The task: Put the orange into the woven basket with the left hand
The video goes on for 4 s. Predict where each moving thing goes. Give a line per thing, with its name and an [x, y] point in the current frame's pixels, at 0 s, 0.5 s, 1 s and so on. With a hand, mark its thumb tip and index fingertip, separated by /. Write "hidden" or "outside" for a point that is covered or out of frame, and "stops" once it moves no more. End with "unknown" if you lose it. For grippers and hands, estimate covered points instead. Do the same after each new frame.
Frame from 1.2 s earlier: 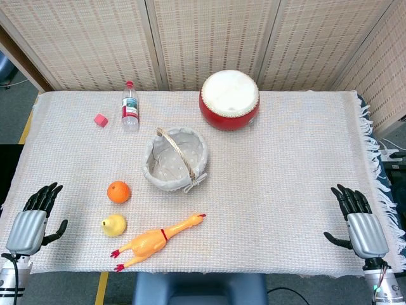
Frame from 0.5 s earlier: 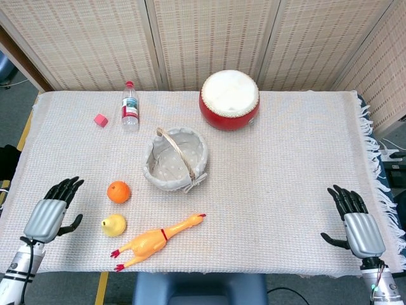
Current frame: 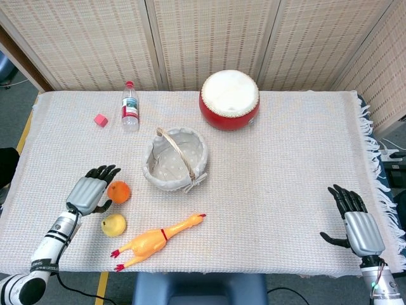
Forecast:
orange: [119, 192] [119, 192] [119, 192] [116, 184] [111, 166] [125, 157] [152, 161] [169, 167] [169, 163]
left robot hand: [110, 201]/[120, 169] [118, 203]/[127, 173] [119, 203]/[127, 177] [116, 195]/[121, 172] [113, 176]/[113, 152] [127, 168]/[126, 143] [152, 172]/[154, 147] [168, 177]/[170, 149] [153, 175]/[154, 143]

